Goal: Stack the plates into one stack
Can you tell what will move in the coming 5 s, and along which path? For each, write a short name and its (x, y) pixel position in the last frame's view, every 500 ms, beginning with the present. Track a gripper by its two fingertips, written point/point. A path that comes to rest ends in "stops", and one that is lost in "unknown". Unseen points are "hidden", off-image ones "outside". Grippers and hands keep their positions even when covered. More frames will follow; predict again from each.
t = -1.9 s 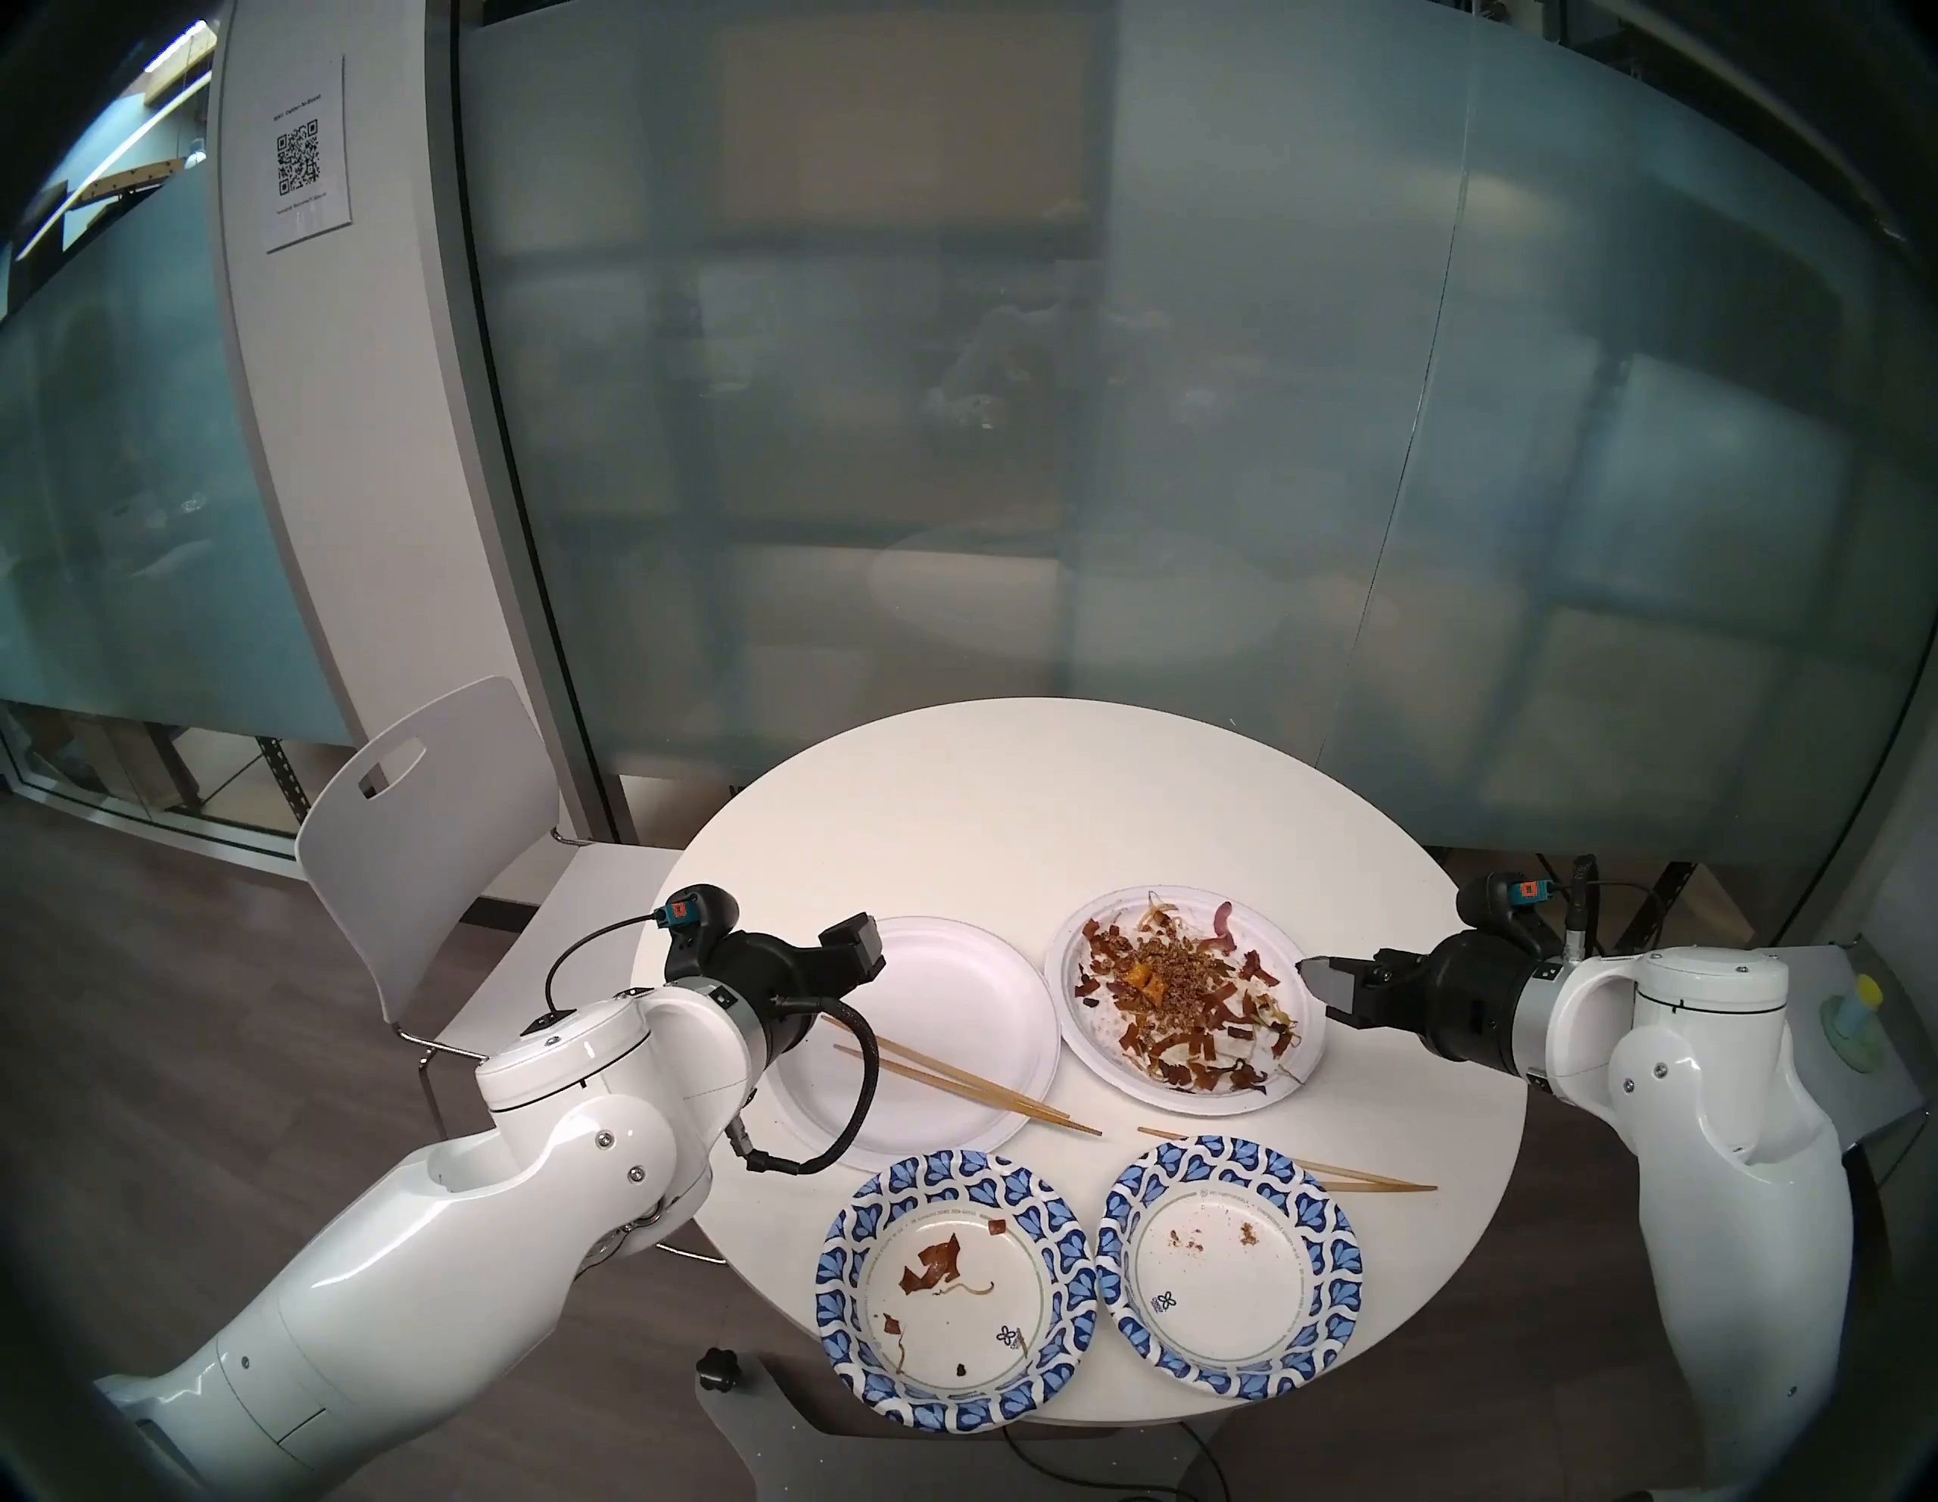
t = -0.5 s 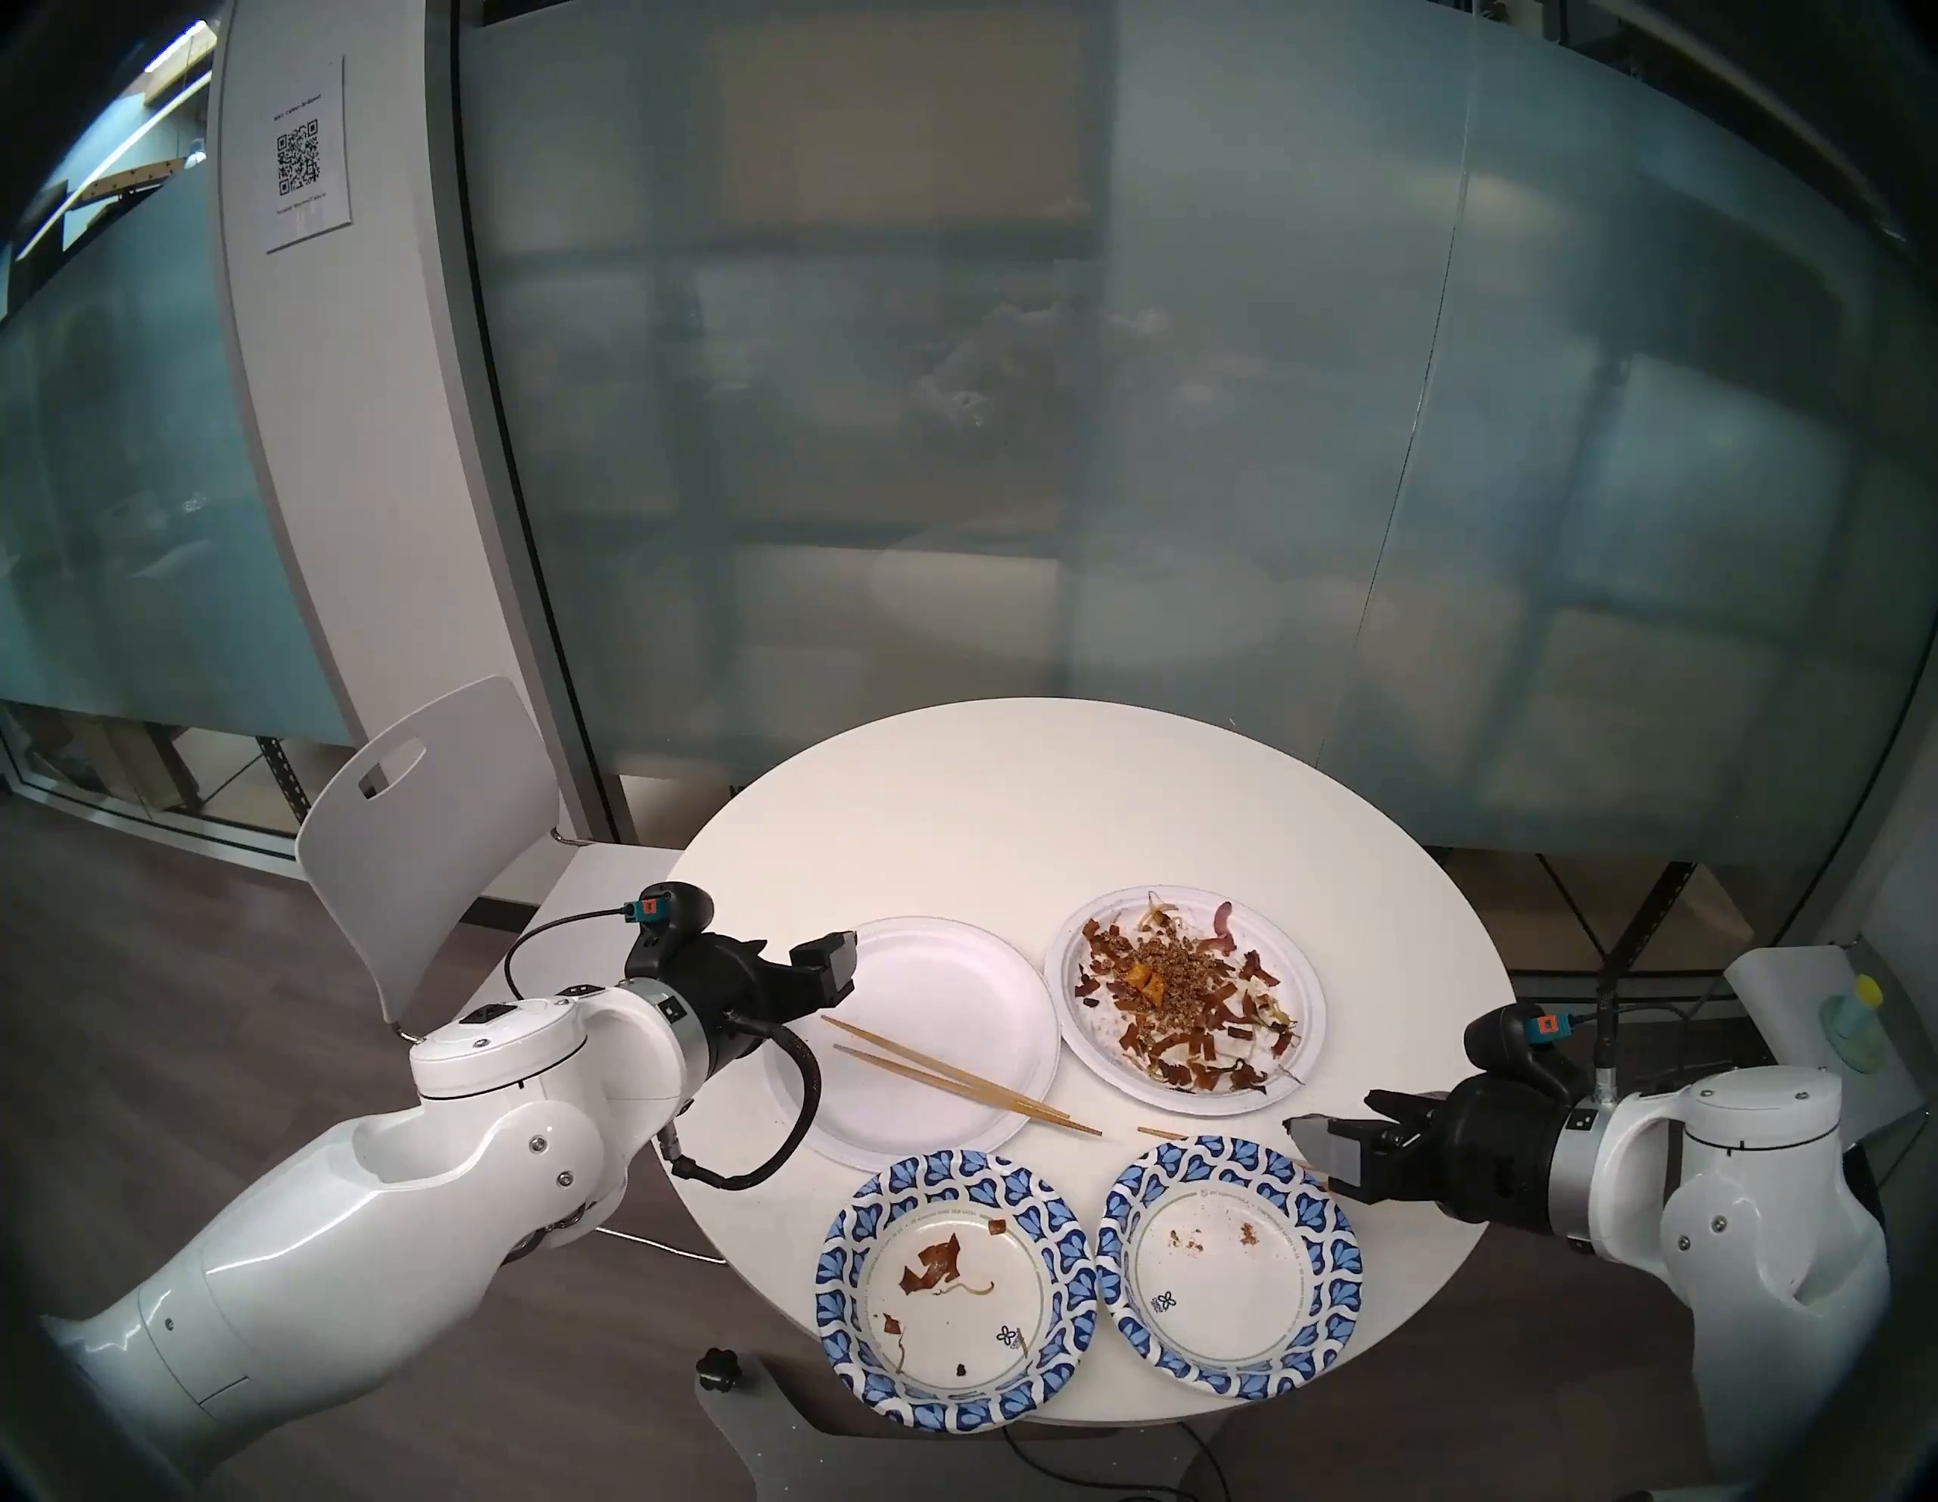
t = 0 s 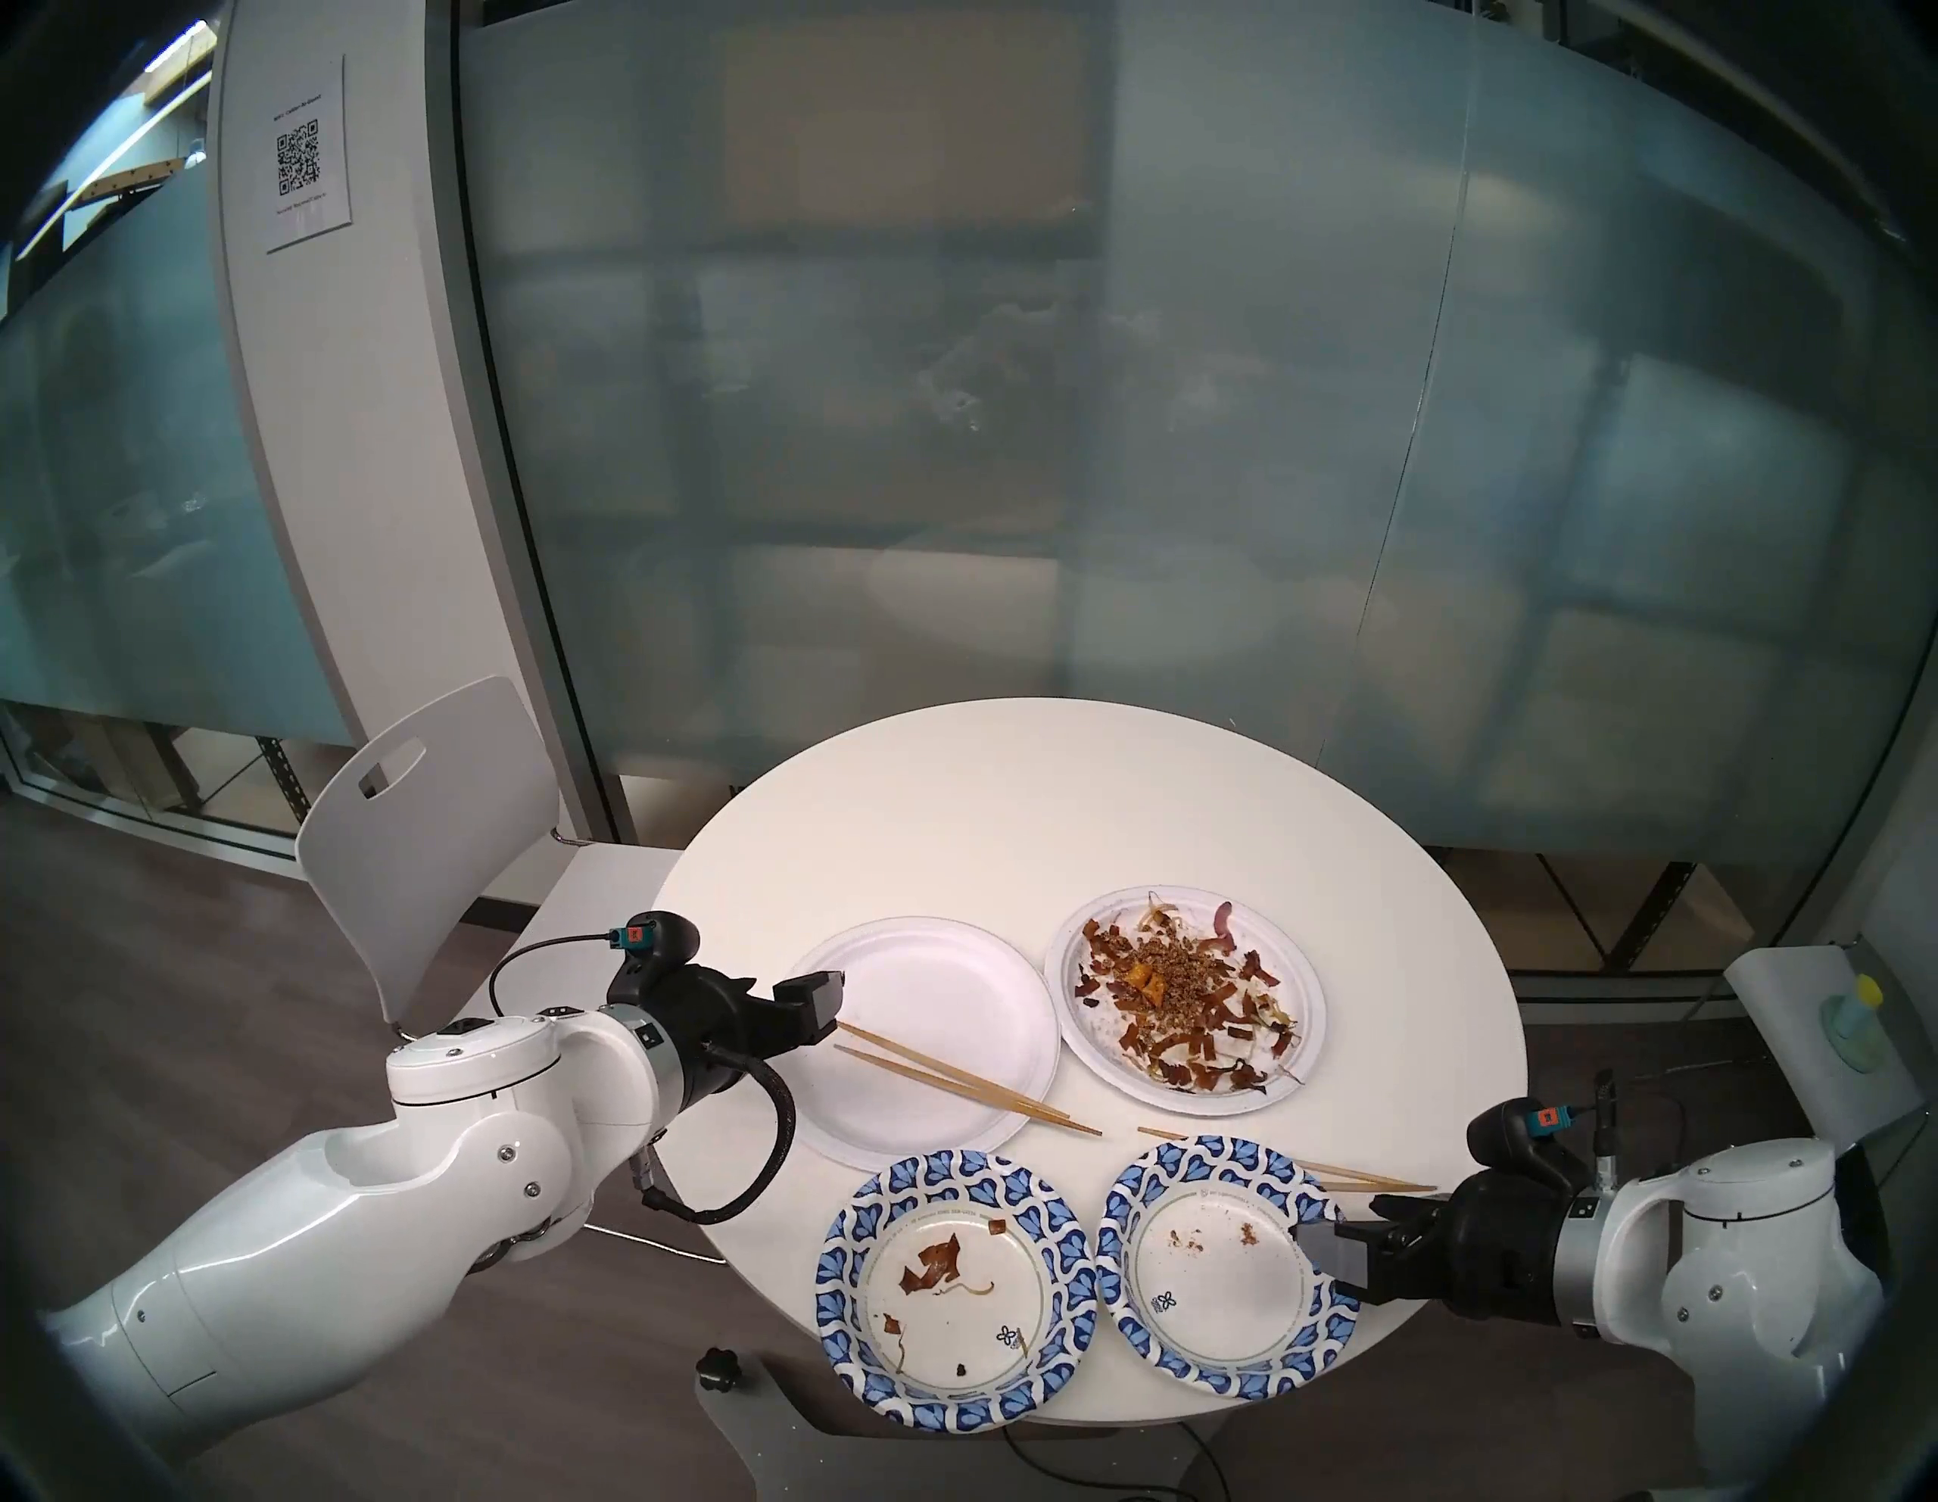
blue patterned paper bowl with scraps: (957, 1290) (957, 1290) (957, 1290) (957, 1290) (957, 1290) (957, 1290) (957, 1290) (948, 1288) (929, 1271) (921, 1258) (915, 1257)
robot's left gripper: (752, 981)/(837, 974) (734, 1038)/(818, 1037) (708, 1102)/(792, 1113) (709, 1158)/(794, 1173) (724, 1211)/(811, 1230) (743, 1252)/(832, 1270) (775, 1251)/(864, 1265) (797, 1244)/(881, 1257) (814, 1233)/(855, 1238) (819, 1221)/(844, 1221) (825, 1225)/(836, 1225)

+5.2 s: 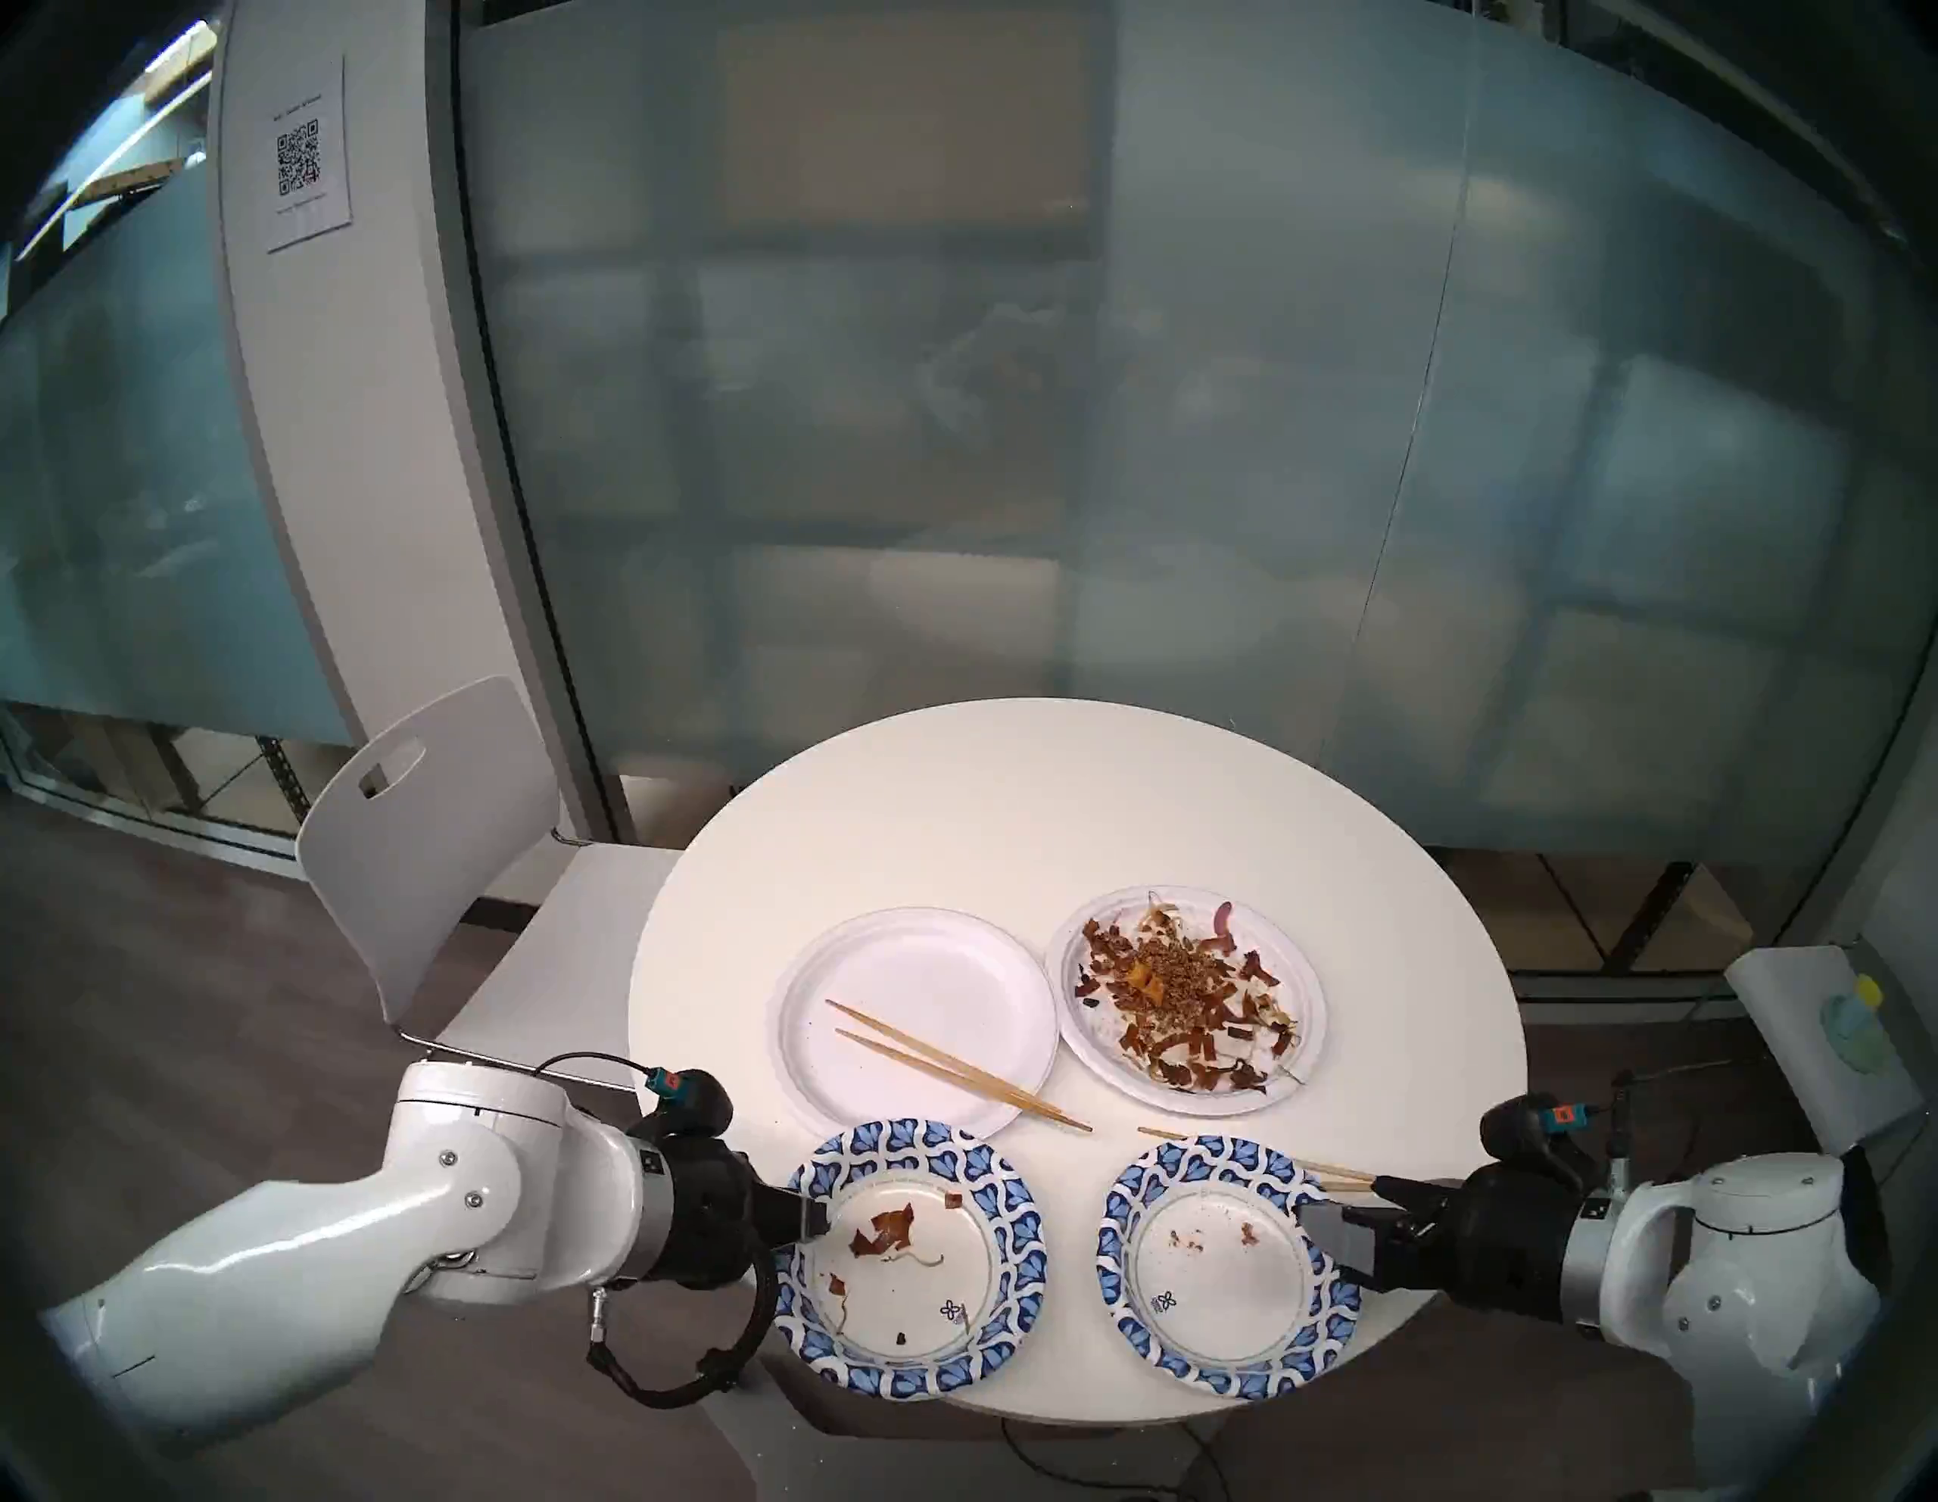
blue patterned paper bowl with scraps: (911, 1257) (933, 1216) (996, 1208) (1087, 1222) (1178, 1236) (1228, 1236) (1249, 1237) (1245, 1237) (1223, 1234) (1196, 1231) (1176, 1229)
blue patterned paper bowl with crumbs: (1229, 1266) (1229, 1266) (1229, 1266) (1229, 1266) (1229, 1266) (1229, 1266) (1229, 1266) (1229, 1264) (1217, 1257) (1195, 1249) (1179, 1242)
robot's left gripper: (815, 1215)/(825, 1214) (835, 1172)/(845, 1170) (908, 1184)/(919, 1184) (1022, 1200)/(1033, 1200) (1082, 1204)/(1094, 1204) (1128, 1184)/(1139, 1184) (1151, 1192)/(1163, 1192) (1141, 1186)/(1158, 1187) (1123, 1191)/(1163, 1194) (1084, 1177)/(1187, 1188) (1087, 1165)/(1194, 1183)
robot's right gripper: (1374, 1188)/(1295, 1206) (1385, 1181)/(1308, 1198) (1407, 1198)/(1329, 1212) (1438, 1230)/(1359, 1240) (1474, 1253)/(1396, 1261) (1484, 1264)/(1407, 1271) (1494, 1269)/(1417, 1275) (1492, 1262)/(1415, 1269) (1487, 1251)/(1410, 1259) (1472, 1249)/(1396, 1257) (1464, 1260)/(1388, 1268)

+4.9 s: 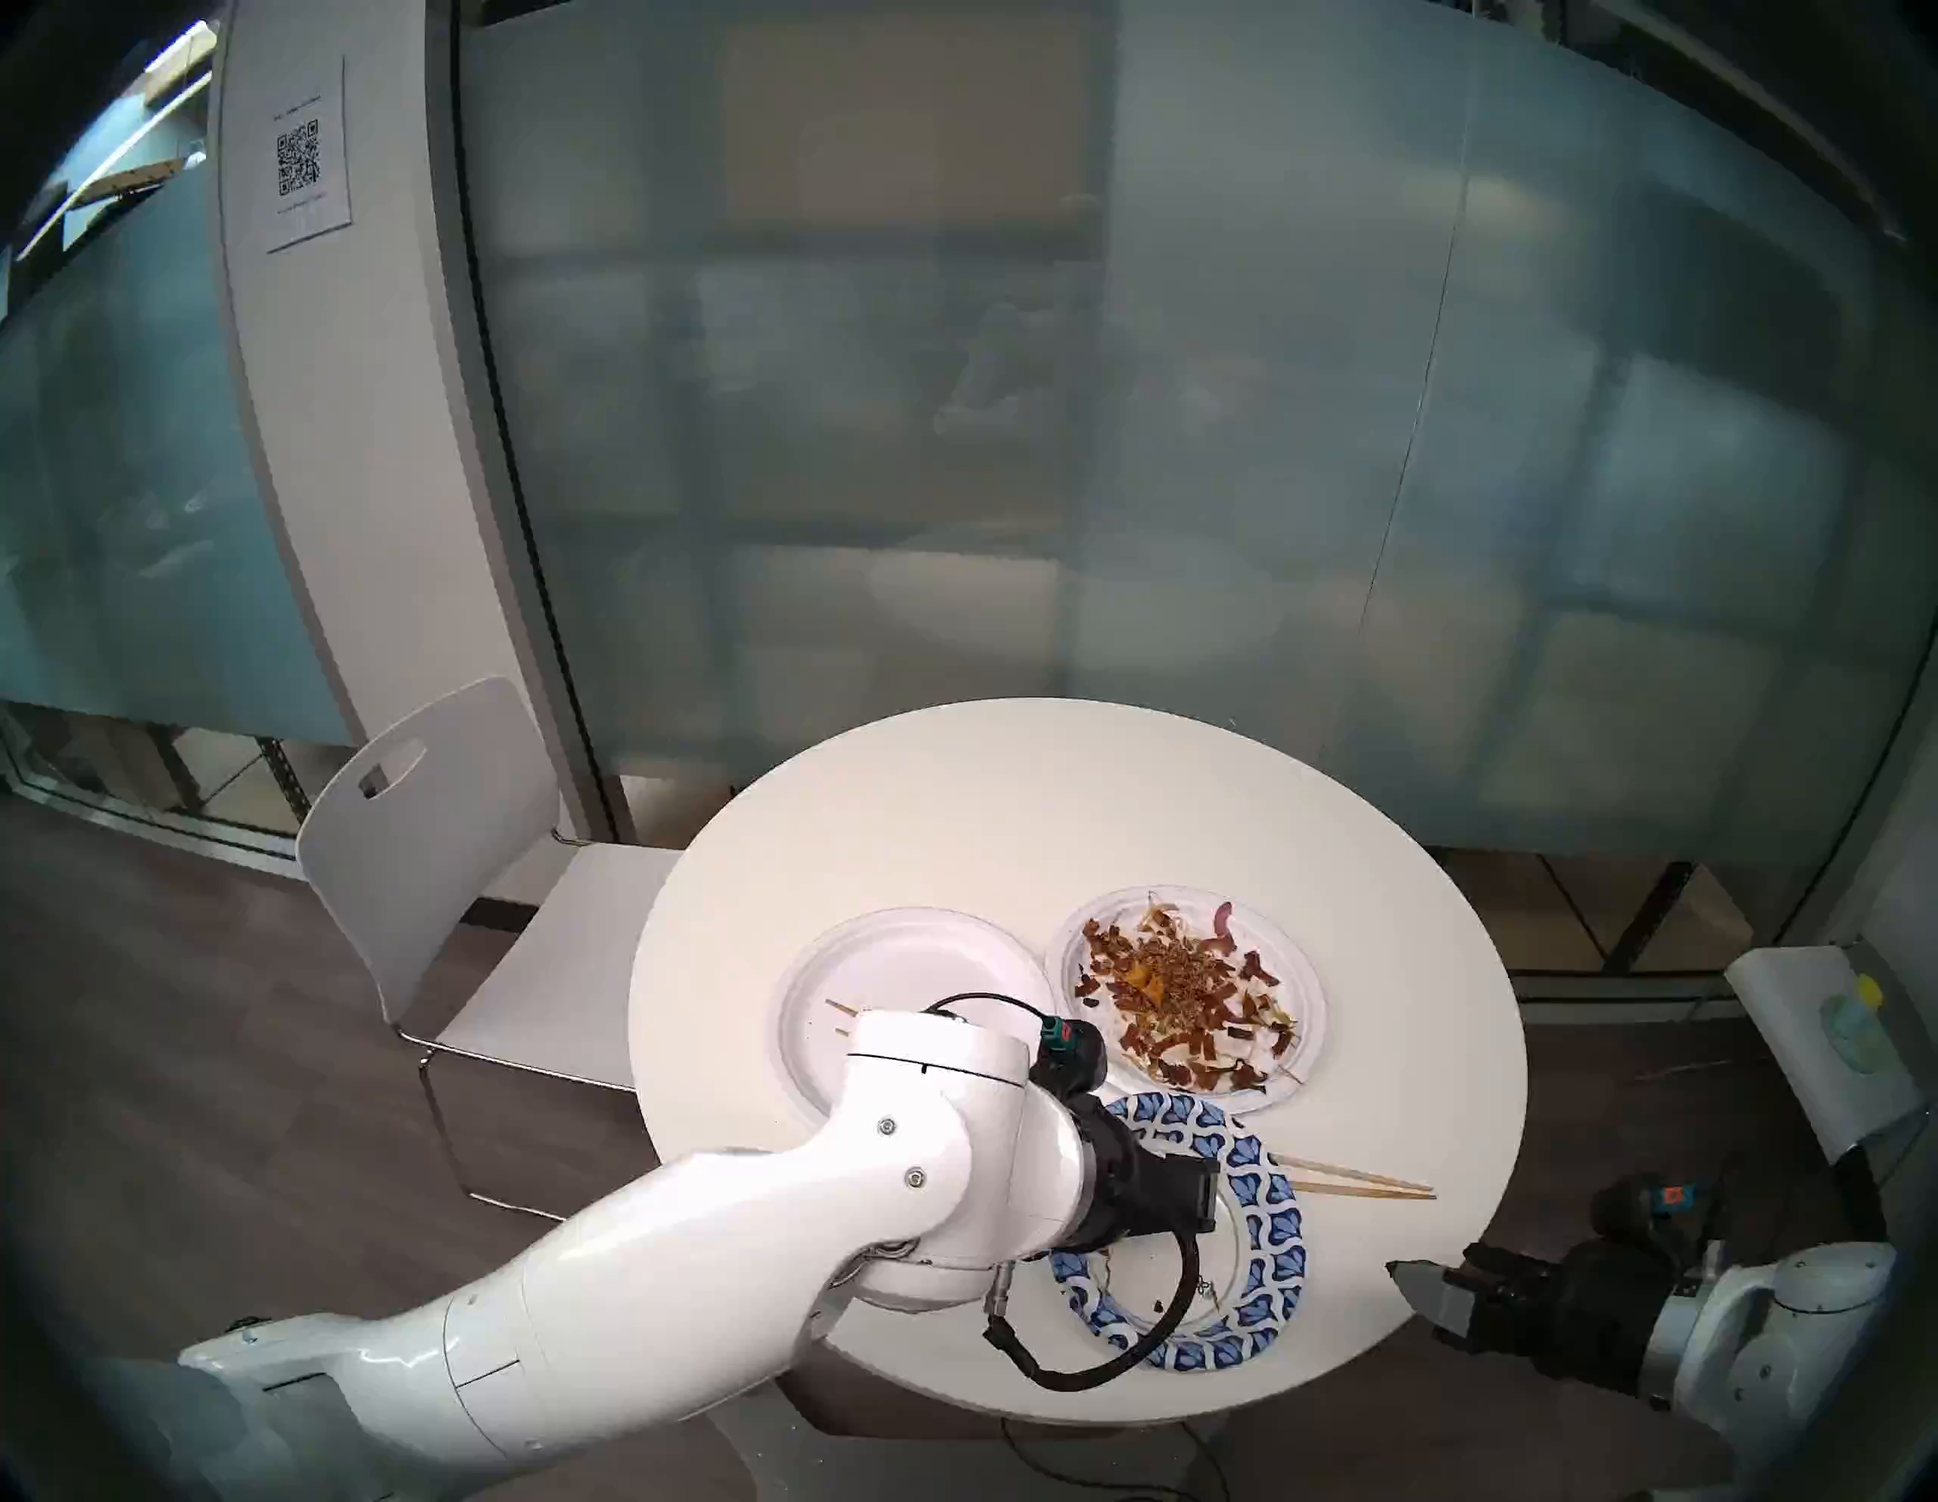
blue patterned paper bowl with scraps: (1175, 1229) (1181, 1229) (1176, 1223) (1170, 1222) (1167, 1227) (1157, 1235) (1151, 1243) (1151, 1250) (1182, 1216) (1241, 1130) (1287, 1044)
blue patterned paper bowl with crumbs: (1178, 1242) (1182, 1242) (1176, 1233) (1170, 1229) (1167, 1233) (1157, 1239) (1151, 1246) (1151, 1253) (1182, 1219) (1241, 1133) (1287, 1047)
robot's left gripper: (1086, 1169)/(1192, 1185) (1113, 1156)/(1222, 1184) (1106, 1140)/(1214, 1171) (1081, 1132)/(1186, 1161) (1062, 1134)/(1166, 1161) (1054, 1138)/(1159, 1165) (1039, 1123)/(1144, 1145) (985, 1043)/(1087, 1048) (943, 1042)/(1041, 1040) (889, 1038)/(981, 1025) (827, 997)/(913, 973)
robot's right gripper: (1465, 1258)/(1389, 1265) (1454, 1267)/(1379, 1275) (1417, 1268)/(1343, 1277) (1355, 1249)/(1283, 1257) (1299, 1221)/(1231, 1225) (1271, 1220)/(1219, 1226) (1267, 1233)/(1222, 1241) (1243, 1227)/(1226, 1230) (1263, 1186)/(1257, 1187) (1328, 1113)/(1324, 1113) (1370, 1023)/(1366, 1022)

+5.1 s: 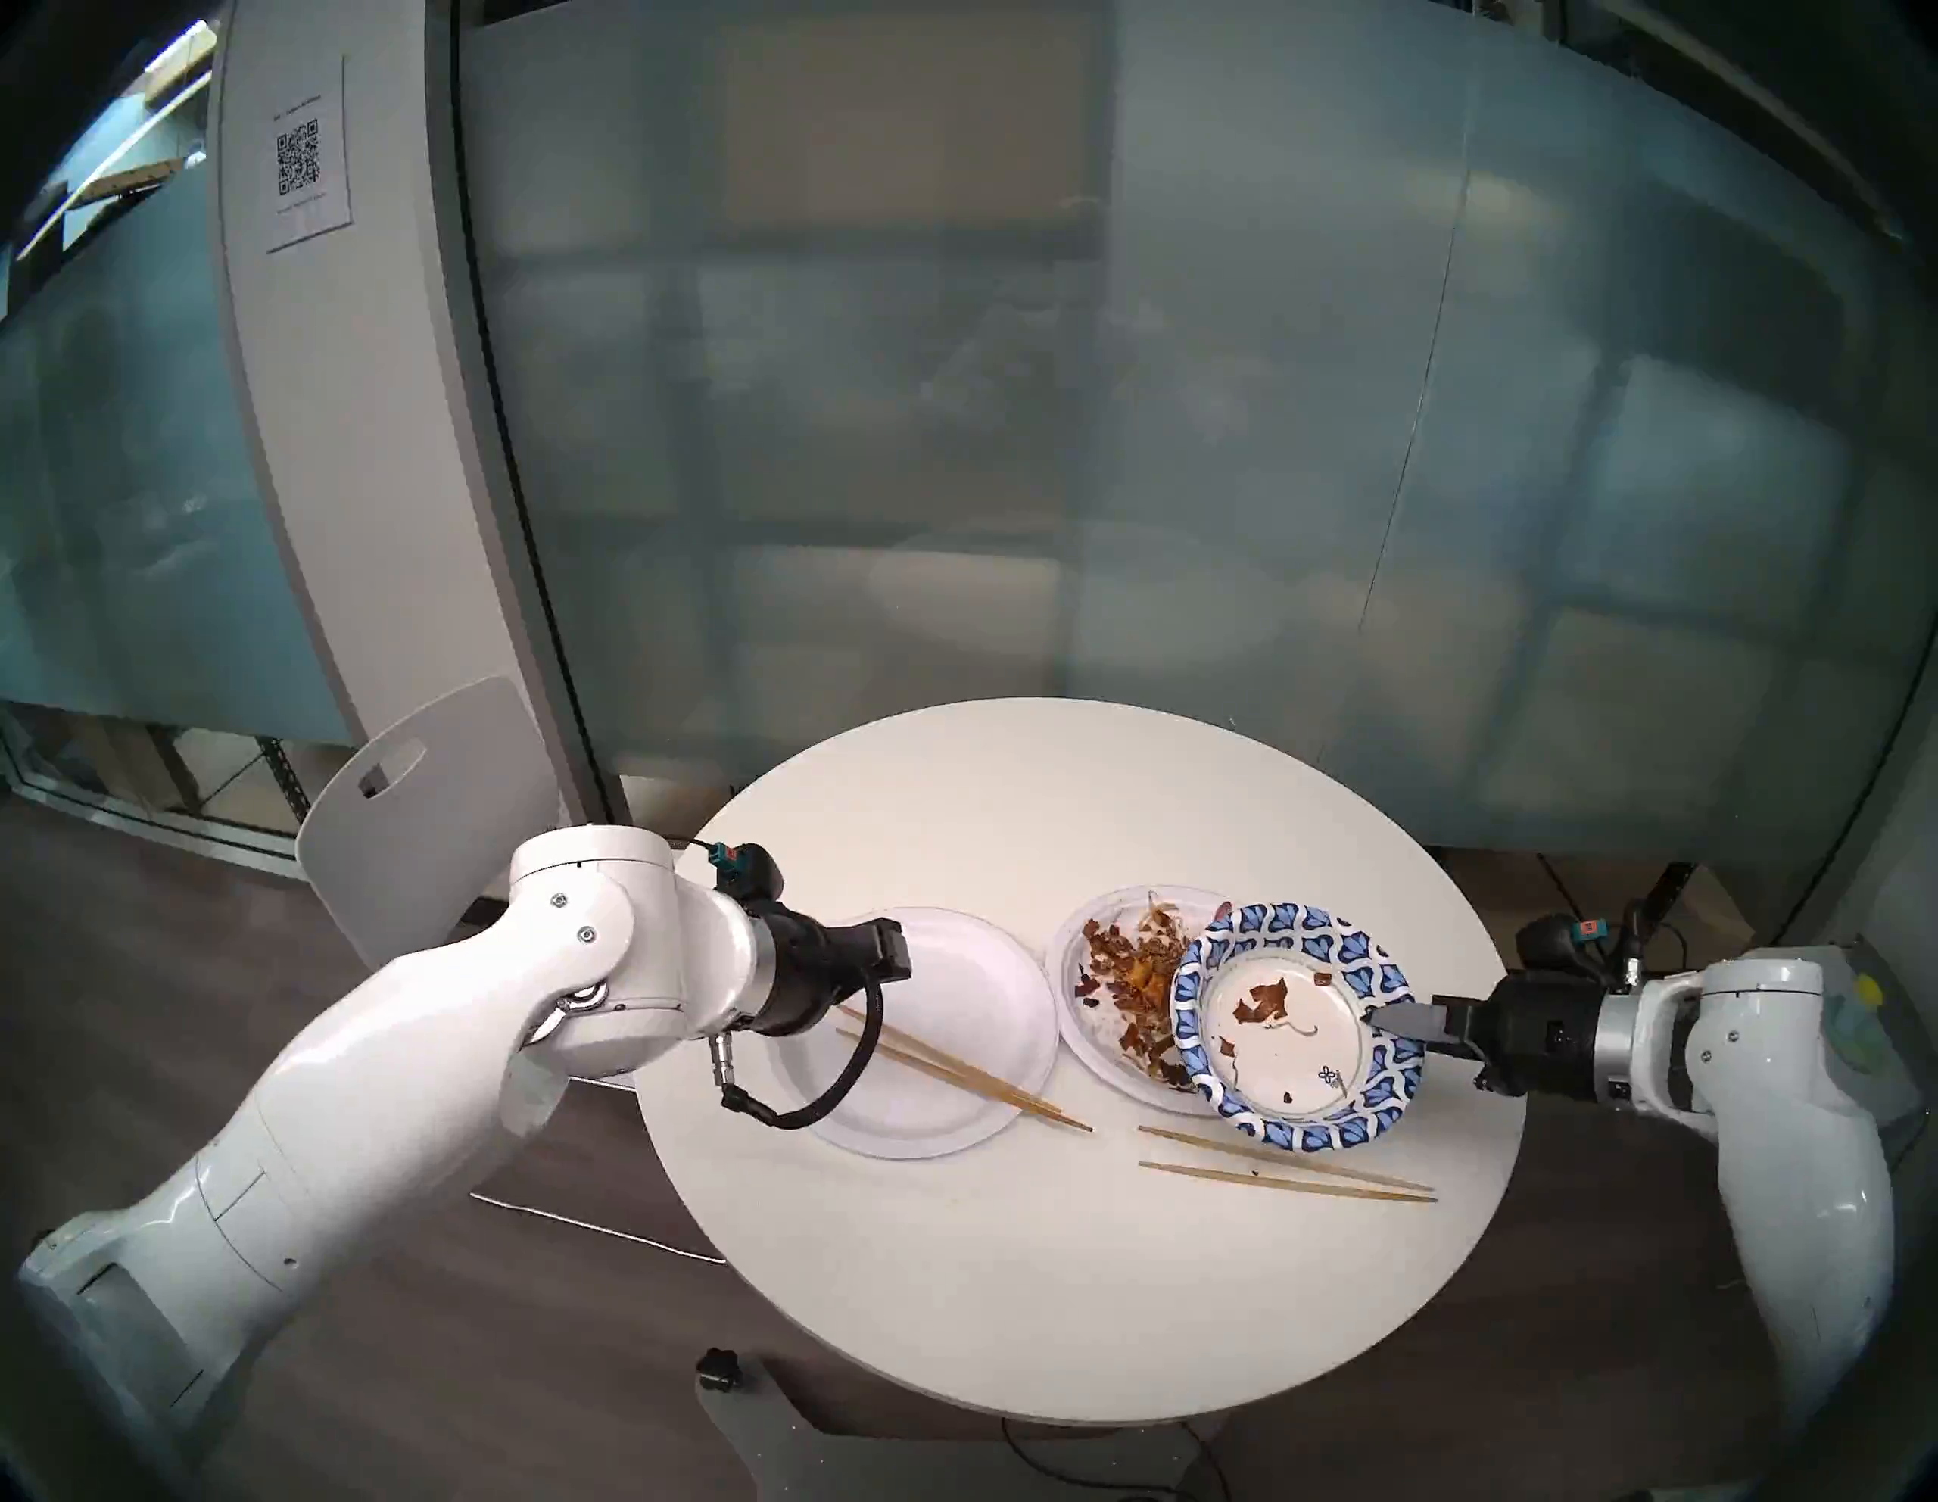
blue patterned paper bowl with scraps: (1296, 1027) (1281, 1006) (1256, 985) (1224, 974) (1211, 981) stops
blue patterned paper bowl with crumbs: (1296, 1030) (1281, 1009) (1256, 988) (1224, 978) (1211, 984) stops
robot's left gripper: (817, 988)/(902, 961) (810, 998)/(896, 969) (798, 972)/(886, 947) (786, 955)/(874, 930) (790, 945)/(876, 921) (803, 935)/(890, 911) (819, 925)/(905, 903) (828, 922)/(914, 899) (847, 932)/(934, 911) stops
robot's right gripper: (1367, 1016)/(1364, 1015) (1352, 1003)/(1349, 1002) (1320, 978)/(1317, 977) (1288, 966)/(1285, 964) (1270, 977)/(1267, 975) (1274, 950)/(1245, 940) (1291, 938)/(1253, 930) (1341, 941)/(1290, 939) (1331, 1019)/(1283, 1033) (1340, 1093)/(1307, 1123) (1336, 1095)/(1299, 1140)

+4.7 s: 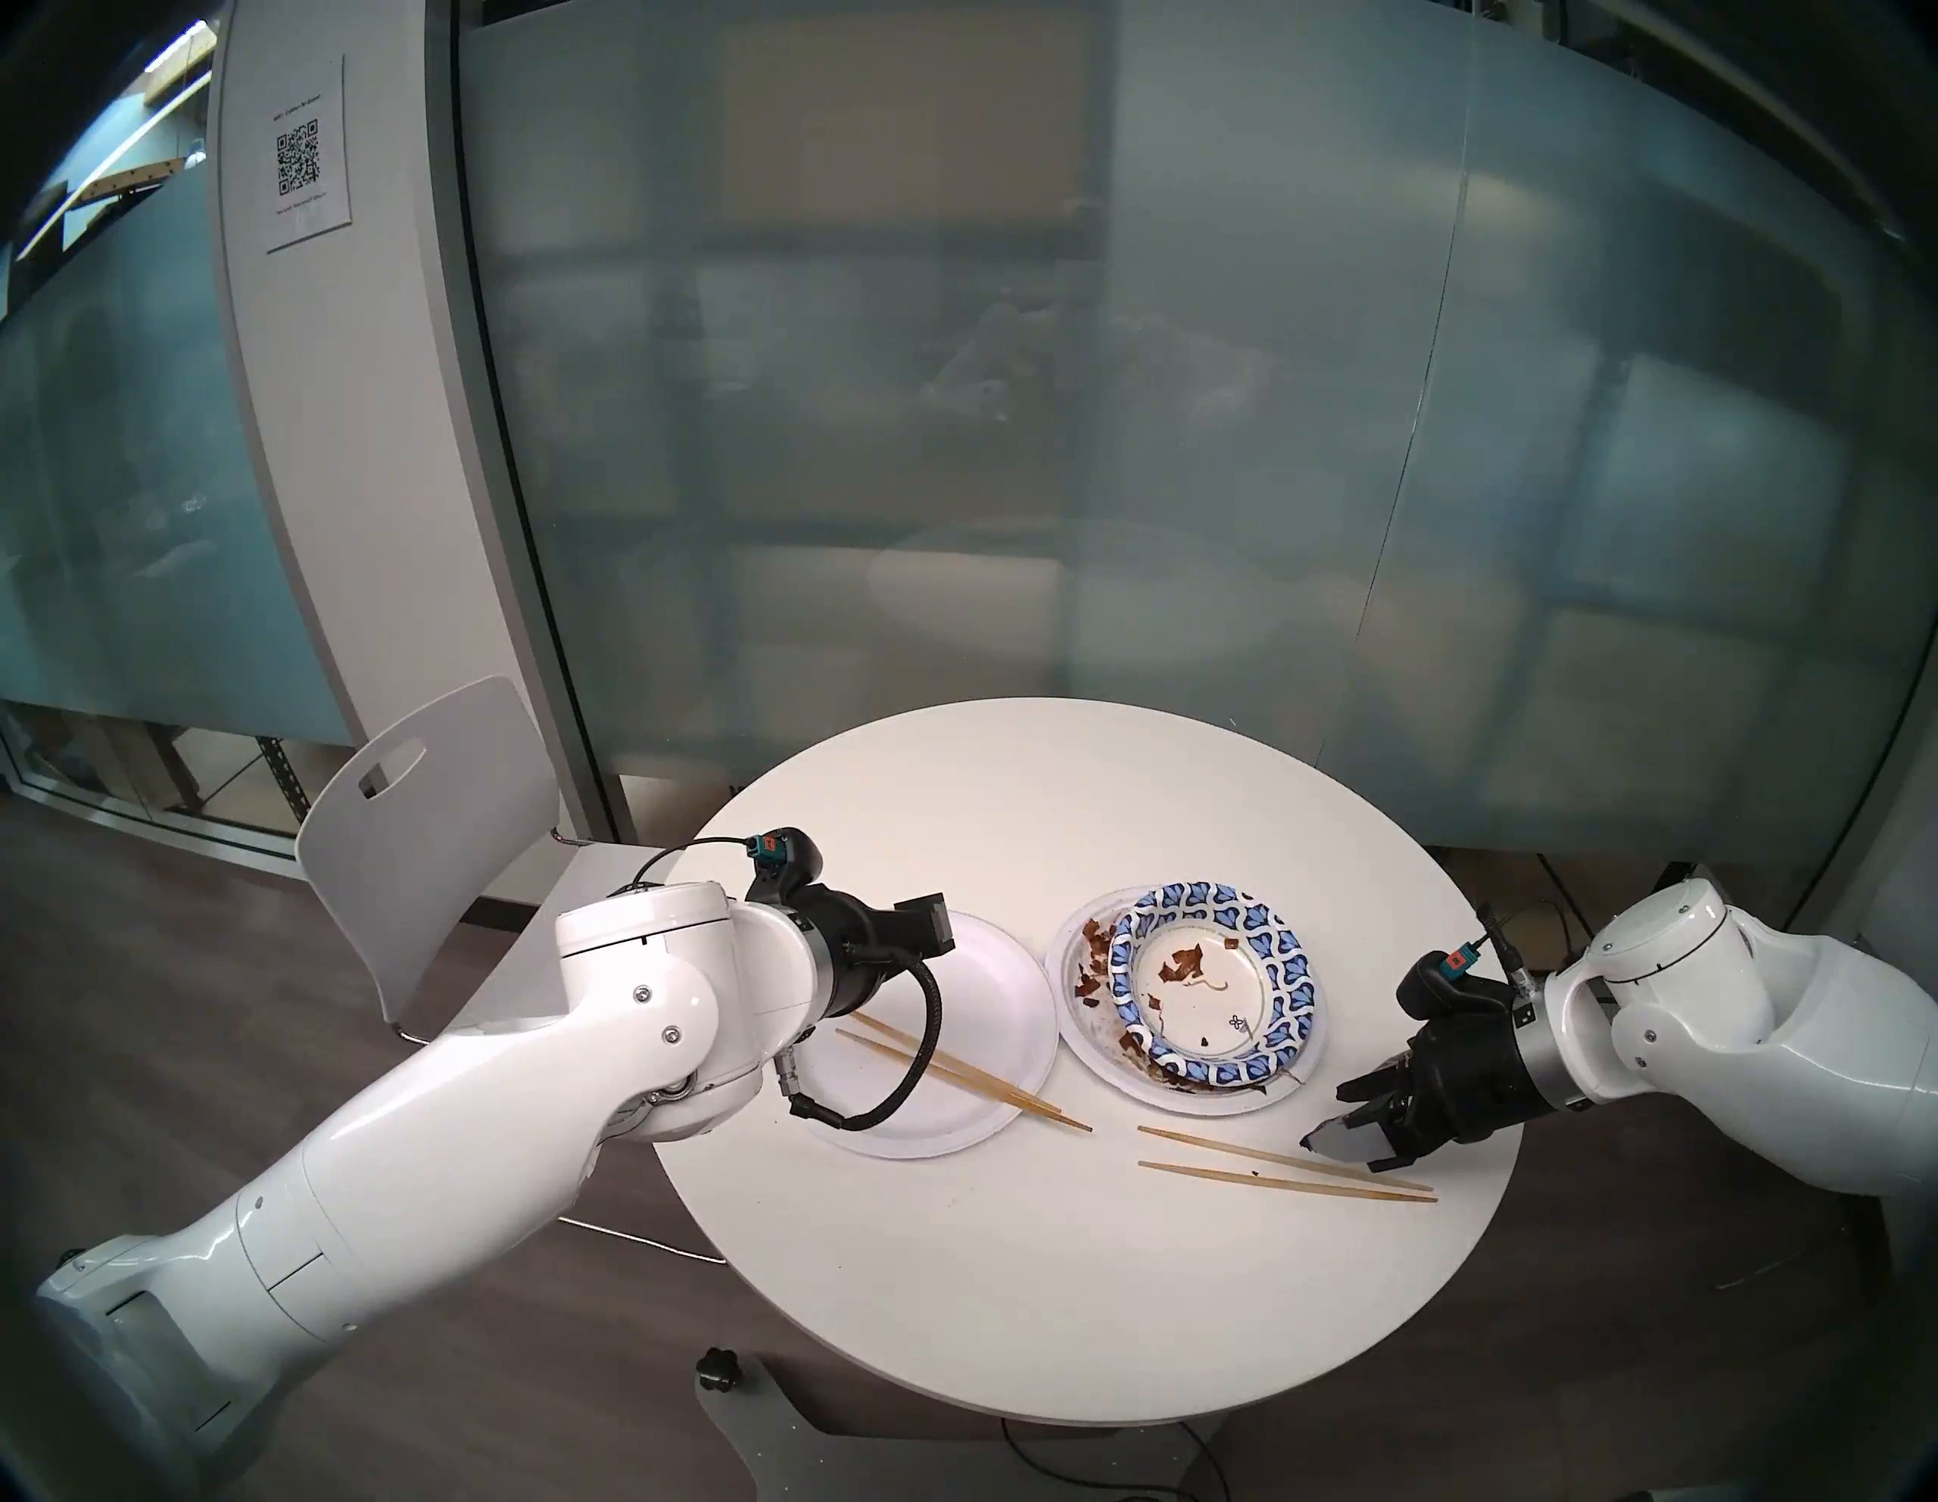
robot's left gripper: (851, 937)/(939, 915) (855, 942)/(943, 924) (824, 959)/(909, 961) (821, 951)/(897, 965) (847, 967)/(916, 991) (859, 971)/(919, 1011) (851, 951)/(918, 976) (843, 960)/(912, 982) (853, 947)/(913, 980) (881, 948)/(928, 1002) (900, 965)/(927, 1037)
robot's right gripper: (1340, 1098)/(1306, 1136) (1336, 1086)/(1296, 1123) (1339, 1083)/(1291, 1118) (1327, 1083)/(1277, 1116) (1327, 1075)/(1274, 1106) (1326, 1082)/(1271, 1113) (1321, 1074)/(1266, 1098) stops

